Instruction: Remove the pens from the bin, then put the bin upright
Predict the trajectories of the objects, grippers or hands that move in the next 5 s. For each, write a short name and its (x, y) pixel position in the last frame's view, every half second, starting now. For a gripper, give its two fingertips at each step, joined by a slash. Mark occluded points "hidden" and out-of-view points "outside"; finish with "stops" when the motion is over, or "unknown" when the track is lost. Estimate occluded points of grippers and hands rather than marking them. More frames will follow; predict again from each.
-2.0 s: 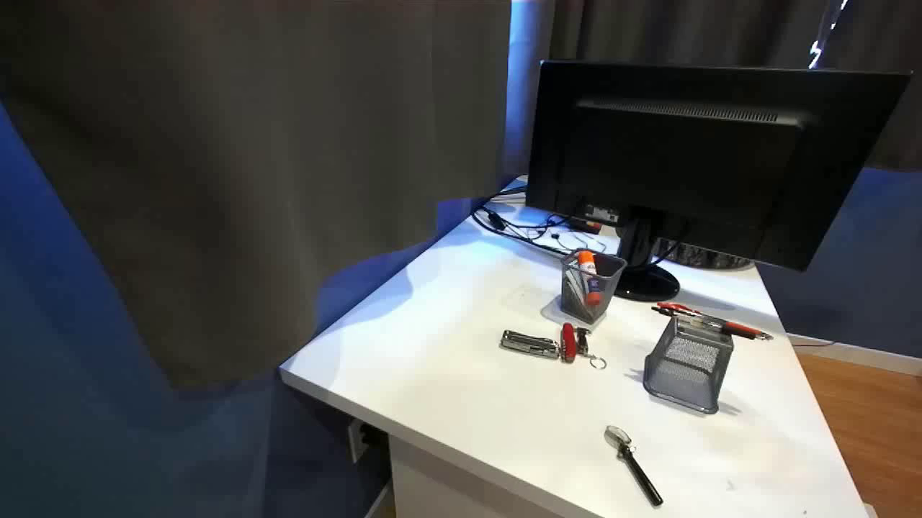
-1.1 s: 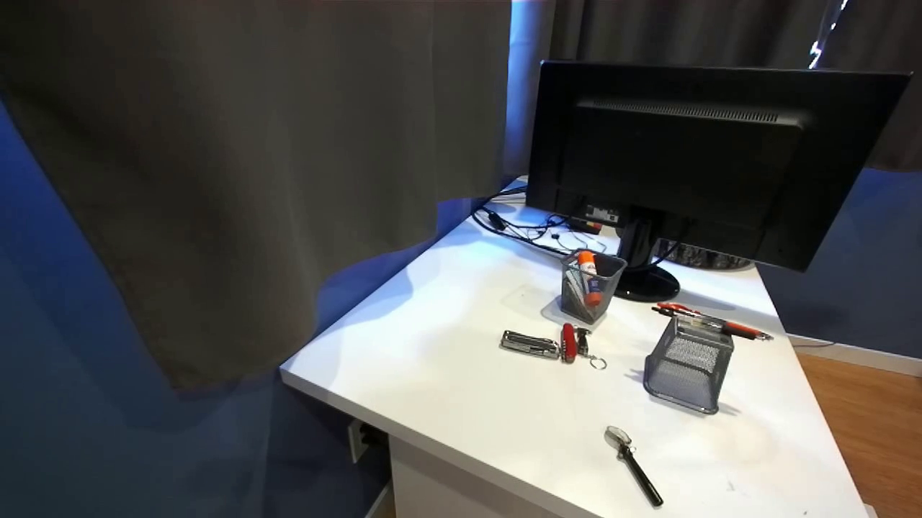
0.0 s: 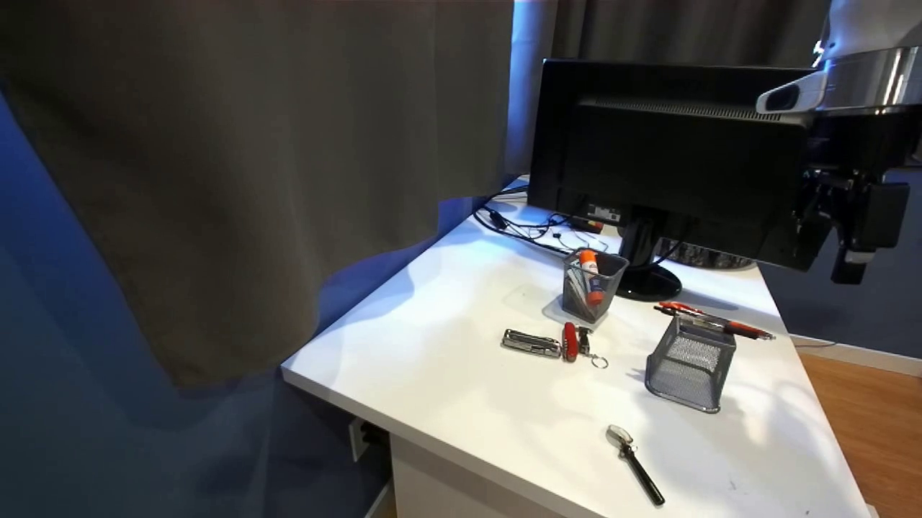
red pen: (715, 319) (715, 319) (715, 319) (715, 319) (715, 319) (715, 319) (714, 319) (714, 314) (715, 308) (722, 292) (742, 288)
black pen: (706, 322) (706, 322) (706, 322) (706, 322) (706, 322) (706, 322) (706, 322) (708, 317) (709, 312) (714, 297) (733, 292)
gripper: (807, 256)/(844, 281) (791, 257)/(825, 281) (751, 268)/(772, 294) (726, 286)/(742, 314) (713, 301)/(725, 326) (708, 313)/(714, 327) (706, 311)/(714, 328) (702, 315)/(704, 319) (700, 313)/(701, 317) (702, 301)/(704, 305) (727, 281)/(727, 284)

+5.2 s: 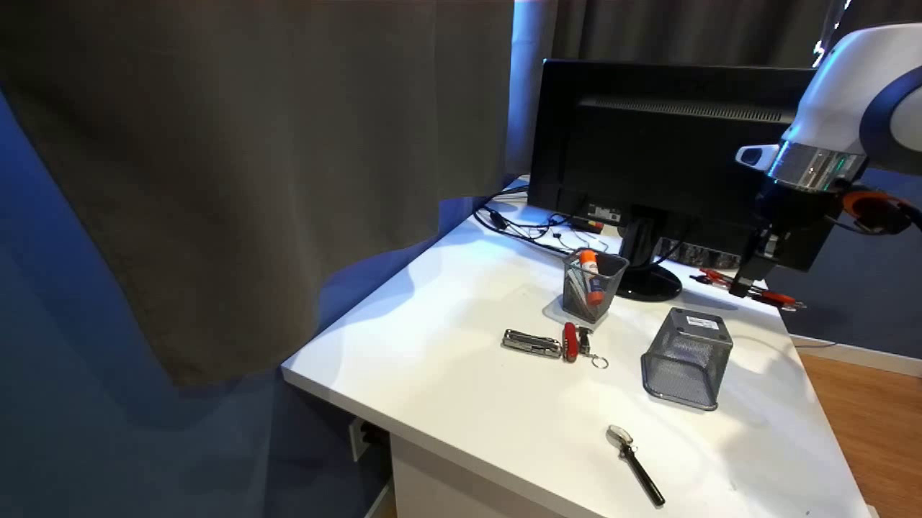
red pen: (752, 289) (748, 313) (744, 337) (742, 353) stops
black pen: (742, 294) (737, 318) (731, 343) (728, 360) stops
gripper: (735, 291)/(735, 294) (740, 323)/(739, 326) (735, 340)/(734, 343) (734, 320)/(726, 333) (752, 298)/(720, 305) (749, 296)/(712, 298) (740, 294)/(708, 298) (711, 293)/(695, 307) (698, 300)/(696, 322) (694, 299)/(694, 322) (686, 304)/(694, 331)

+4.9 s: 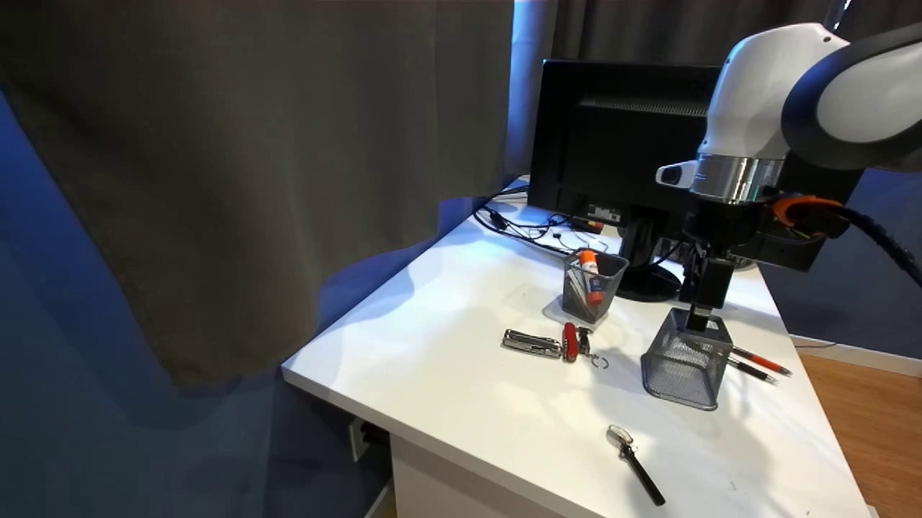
empty gray mesh bin: (687, 360) (687, 360) (683, 356) (679, 352) (675, 343) (677, 335) (694, 349) (689, 365) (678, 360) (684, 362) (695, 371)
gripper: (687, 302)/(695, 328) (677, 307)/(688, 336) (675, 314)/(687, 344) (675, 322)/(687, 348) (663, 304)/(672, 325) (672, 299)/(695, 319) (691, 317)/(729, 339) (686, 332)/(720, 357) (681, 326)/(705, 352) (690, 325)/(709, 347) (711, 341)/(736, 367)

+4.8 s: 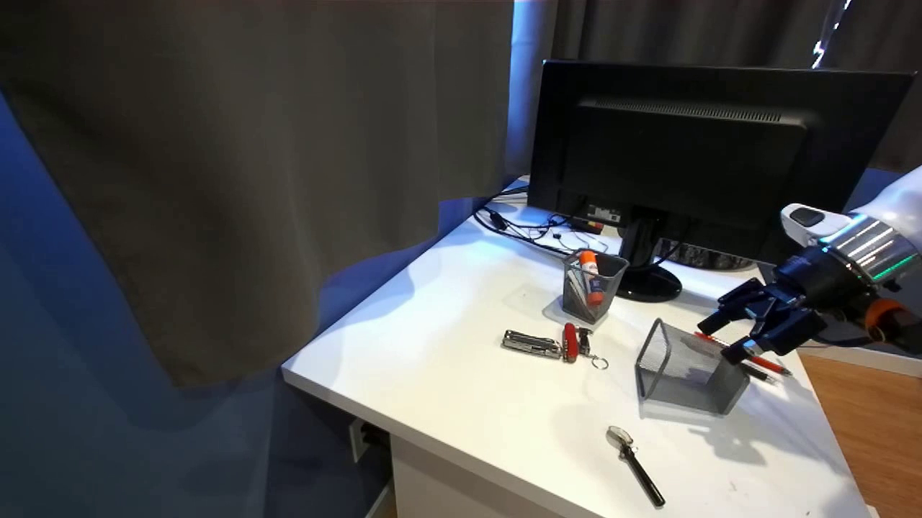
empty gray mesh bin: (691, 368) (701, 374) (705, 376) (705, 376) (705, 376) (705, 376) (705, 376) (706, 375) (715, 370) (712, 361) (693, 352)
gripper: (702, 333)/(724, 359) (720, 332)/(741, 355) (713, 296)/(710, 312) (724, 295)/(699, 313) (757, 321)/(713, 344) (724, 321)/(671, 336) (735, 328)/(676, 346) (730, 335)/(676, 351) (725, 342)/(701, 349) (713, 317)/(709, 318) (691, 311)/(688, 312)

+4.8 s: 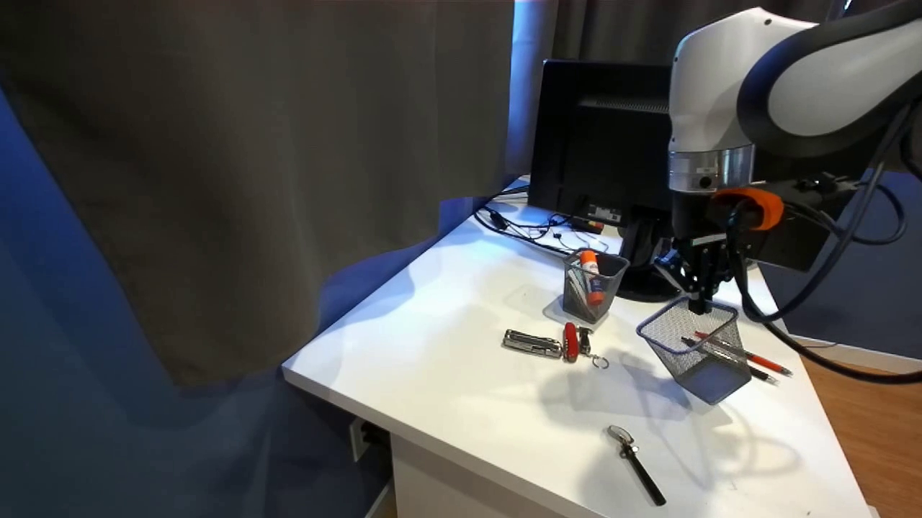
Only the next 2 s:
gripper: (702, 309)/(698, 310) (688, 317)/(685, 318) (718, 311)/(701, 317) (772, 265)/(749, 278) (837, 219)/(825, 241)

